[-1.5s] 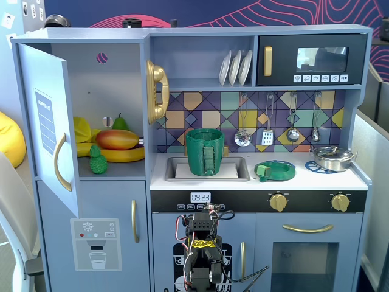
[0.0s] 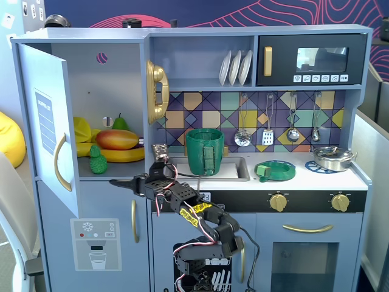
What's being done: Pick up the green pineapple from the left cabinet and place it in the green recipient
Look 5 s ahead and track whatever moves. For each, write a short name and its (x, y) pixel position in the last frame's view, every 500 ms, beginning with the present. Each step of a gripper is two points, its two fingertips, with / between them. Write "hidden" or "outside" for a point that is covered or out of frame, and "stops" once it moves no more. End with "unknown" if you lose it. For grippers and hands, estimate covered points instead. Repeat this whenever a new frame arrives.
green toy pineapple: (97, 160) (97, 160) (97, 160) (97, 160) (97, 160) (99, 158) (113, 154) (143, 146) hidden hidden hidden
gripper: (133, 167)/(132, 190) (124, 156)/(123, 183) (117, 153)/(117, 179) (111, 148)/(113, 172) (107, 149)/(109, 174) (103, 149)/(104, 164) (103, 152)/(104, 157) (135, 140)/(137, 145) (190, 124)/(191, 129) (206, 109)/(206, 115) (205, 108)/(206, 128)

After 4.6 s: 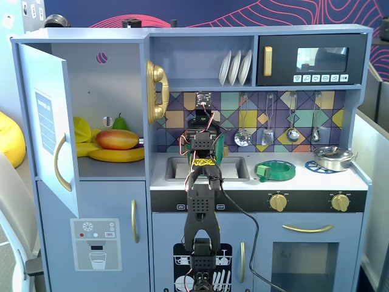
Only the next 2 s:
gripper: (206, 109)/(206, 119) (205, 110)/(206, 130) (206, 158)/(205, 177) (206, 239)/(204, 253) (206, 258)/(203, 270)

